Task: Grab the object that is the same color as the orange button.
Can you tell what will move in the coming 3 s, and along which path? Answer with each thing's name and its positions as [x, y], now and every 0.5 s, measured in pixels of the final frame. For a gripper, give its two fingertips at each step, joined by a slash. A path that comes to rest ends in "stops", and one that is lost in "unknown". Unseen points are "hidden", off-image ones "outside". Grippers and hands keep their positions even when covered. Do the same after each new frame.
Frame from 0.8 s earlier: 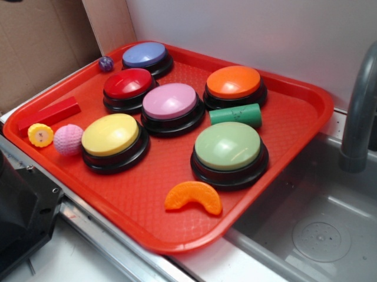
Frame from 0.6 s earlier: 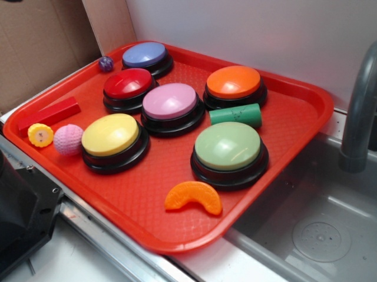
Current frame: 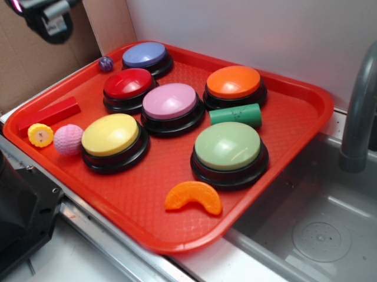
orange fruit slice: [193, 196] [193, 195] [195, 192] [196, 189] [197, 186] [180, 154] [164, 121]
robot's right gripper: [53, 28]/[75, 49] [133, 98]/[153, 136] [174, 160]/[193, 200] [181, 180]/[199, 218] [189, 189]/[199, 211] [181, 188]/[191, 210] [152, 128]/[166, 145]

